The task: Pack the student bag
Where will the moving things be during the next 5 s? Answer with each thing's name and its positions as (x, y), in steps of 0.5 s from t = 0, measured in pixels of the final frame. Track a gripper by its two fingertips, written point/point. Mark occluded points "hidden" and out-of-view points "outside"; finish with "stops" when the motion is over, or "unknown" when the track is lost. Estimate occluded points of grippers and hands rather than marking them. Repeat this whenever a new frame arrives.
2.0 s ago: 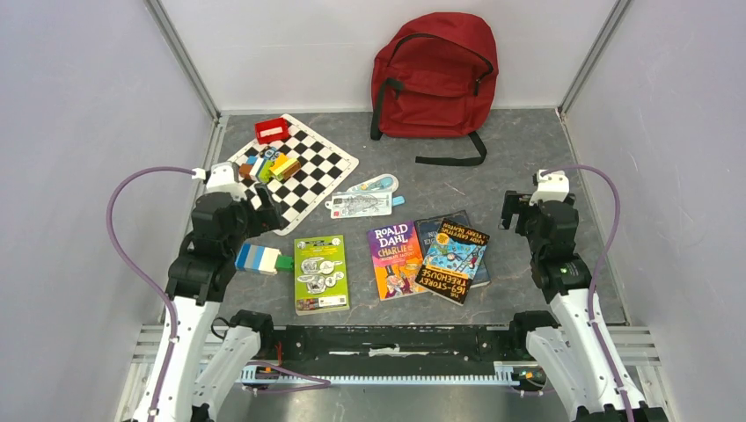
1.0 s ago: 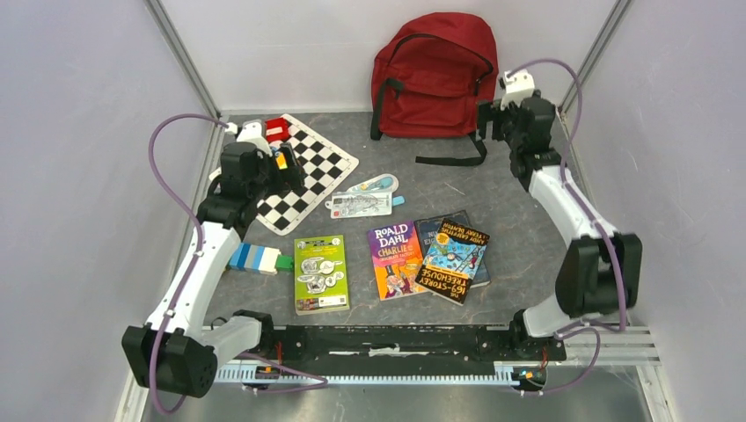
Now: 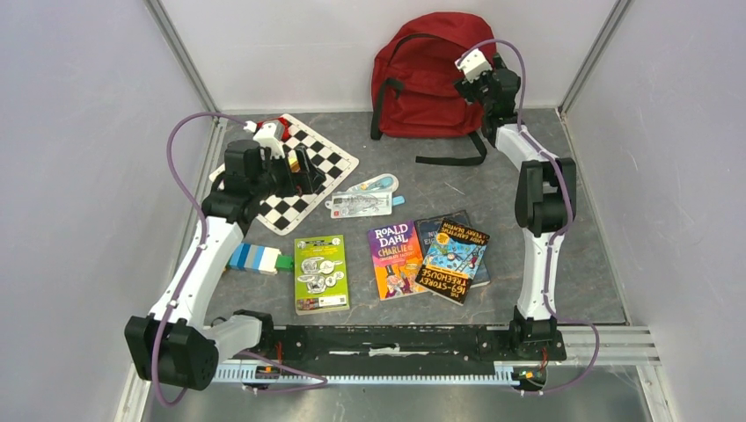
red backpack: (434, 77) (457, 90) (480, 103) (503, 143) (460, 180) (423, 213) (413, 231) (413, 231) (413, 231) (409, 231) (399, 233)
robot's left gripper: (295, 178)/(324, 177) (296, 177)/(324, 176) (300, 177)/(327, 178) (312, 178)/(338, 182) (340, 188)/(362, 205) (315, 194)/(339, 203) (316, 220)/(344, 217) (321, 231)/(348, 225) (328, 242)/(353, 236) (355, 245)/(355, 245) (384, 271)/(384, 271)
robot's right gripper: (469, 81)/(493, 64) (481, 61)/(481, 61) (500, 47)/(500, 47) (514, 70)/(514, 70) (458, 134)/(458, 134) (408, 193)/(408, 192) (413, 214)/(440, 193) (459, 224)/(495, 217) (462, 243)/(490, 243) (472, 235)/(472, 235) (447, 202)/(447, 202)

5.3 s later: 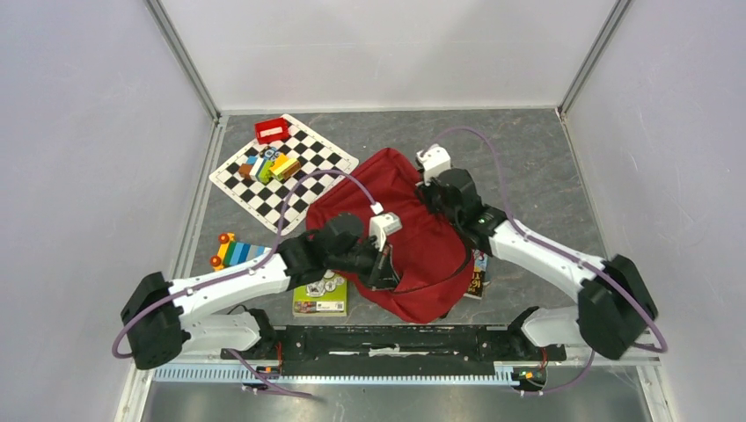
black and blue Treehouse book: (460, 258) (465, 250) (469, 246) stops
robot's left gripper: (402, 285)/(402, 285) (369, 246)/(395, 260) (315, 240)/(343, 234) (302, 244)/(325, 235) (310, 249)/(327, 243) (314, 249)/(321, 246) (316, 248)/(319, 247) (313, 245)/(316, 244) (302, 242)/(323, 234) (305, 258)/(325, 249) (309, 259)/(326, 251)
robot's right gripper: (424, 188)/(424, 188) (398, 183)/(422, 167) (363, 258)/(374, 243) (343, 288)/(350, 279) (343, 275)/(348, 269) (343, 265)/(344, 264) (350, 268)/(350, 268) (376, 270)/(376, 270) (375, 273)/(379, 268) (348, 276)/(357, 270) (352, 277)/(361, 273)

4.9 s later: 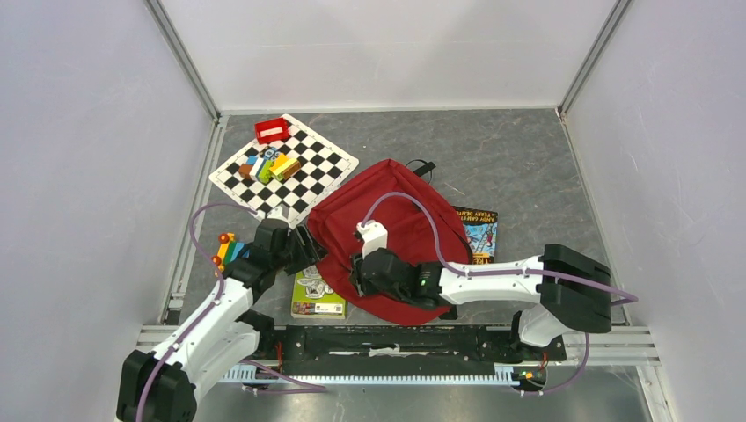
red backpack: (389, 241) (390, 239) (390, 236) (390, 234) (390, 232) (388, 230) (388, 225) stops
robot's left gripper: (309, 259)/(326, 251) (314, 260)/(326, 254) (319, 257)/(323, 255) (321, 254)/(321, 254) (318, 251)/(318, 251) (314, 249)/(314, 249) (313, 232)/(313, 232) (308, 222)/(320, 216) (315, 242)/(338, 232) (345, 266)/(365, 254) (359, 263)/(359, 262)
robot's right gripper: (350, 278)/(359, 273) (354, 278)/(363, 274) (356, 266)/(363, 263) (356, 257)/(361, 256) (365, 254)/(365, 254) (377, 258)/(377, 258) (387, 263)/(387, 263) (386, 272)/(386, 272) (381, 274)/(381, 274) stops

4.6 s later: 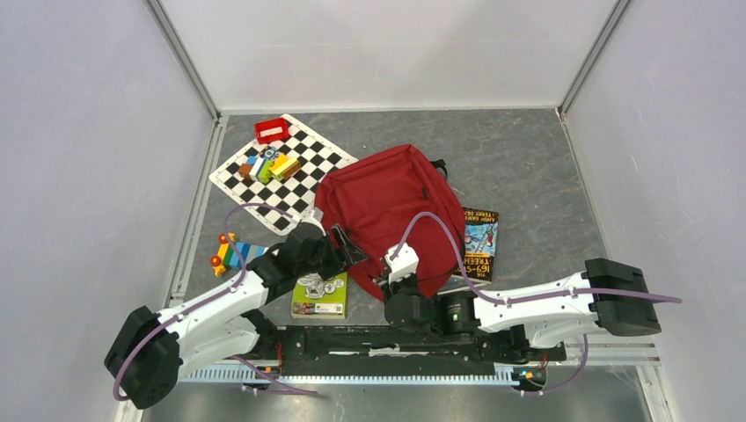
red backpack: (388, 222) (389, 222) (386, 219) (382, 216) (380, 216) (380, 216) (379, 216) (374, 219) stops
robot's left gripper: (349, 266)/(366, 256) (359, 262)/(359, 262) (353, 260)/(353, 260) (334, 246)/(334, 246) (319, 243)/(340, 232) (342, 273)/(362, 261) (355, 263)/(355, 263) (347, 266)/(347, 266) (342, 270)/(342, 270) (339, 245)/(366, 250) (392, 252)/(411, 265)
robot's right gripper: (379, 277)/(379, 277) (384, 280)/(384, 280) (391, 282)/(391, 282) (402, 277)/(402, 277) (398, 275)/(398, 275) (387, 277)/(387, 277) (403, 268)/(403, 268) (417, 261)/(417, 261) (436, 256)/(436, 256) stops

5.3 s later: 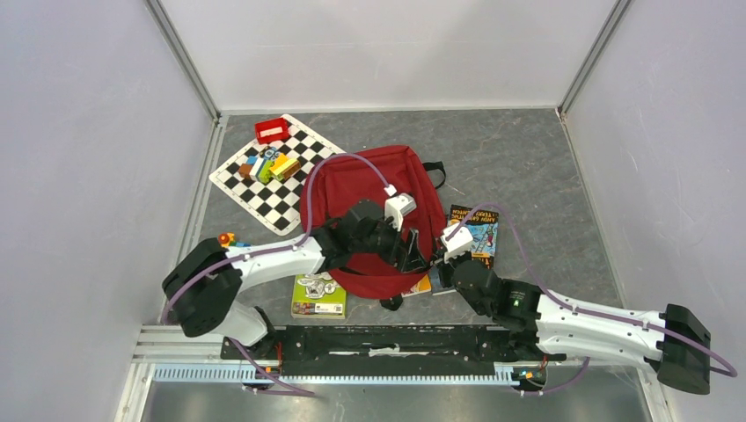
robot's left gripper: (409, 249)/(426, 263) (419, 256)/(429, 264) (422, 259)/(422, 259) (413, 257)/(413, 257) (409, 260)/(409, 260) (405, 262)/(405, 262) (403, 244)/(403, 244) (390, 215)/(390, 215) (389, 218)/(389, 218) (387, 212)/(387, 212) (344, 197)/(373, 211)
robot's right gripper: (433, 254)/(433, 254) (433, 253)/(433, 253) (442, 251)/(442, 251) (447, 241)/(447, 241) (444, 228)/(444, 228) (441, 218)/(441, 218) (433, 210)/(447, 204) (416, 225)/(439, 200) (389, 222)/(401, 193) (391, 220)/(391, 217) (403, 198)/(403, 198)

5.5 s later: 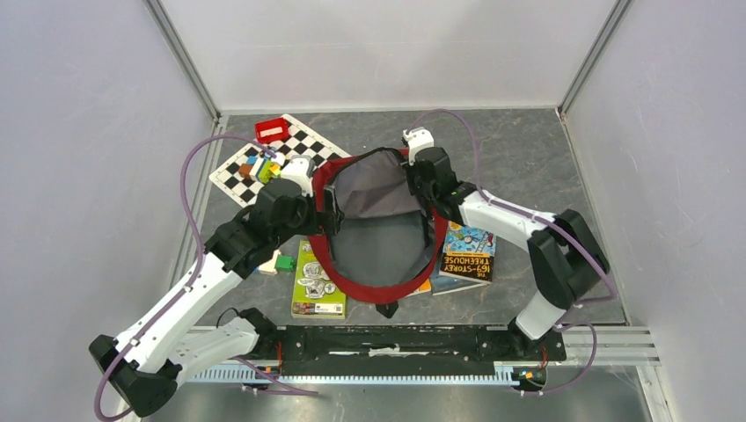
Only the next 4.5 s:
black and blue Treehouse book: (470, 245) (470, 245) (470, 245) (470, 245) (470, 245) (470, 245) (470, 244) (462, 231) (447, 209) (432, 187)
robot's left gripper: (309, 211)/(343, 213) (310, 232)/(342, 230) (316, 224)/(346, 219) (324, 217)/(347, 212) (320, 221)/(348, 216) (317, 220)/(343, 214) (315, 225)/(340, 222) (310, 229)/(335, 227) (316, 226)/(338, 225) (325, 197)/(343, 204)
robot's right gripper: (412, 174)/(412, 174) (409, 171)/(430, 164) (412, 172)/(441, 158) (417, 199)/(443, 185) (479, 216)/(510, 216) (472, 226)/(494, 229) (470, 223)/(488, 226) (477, 222)/(485, 223) (491, 197)/(493, 198) (450, 155)/(452, 154)

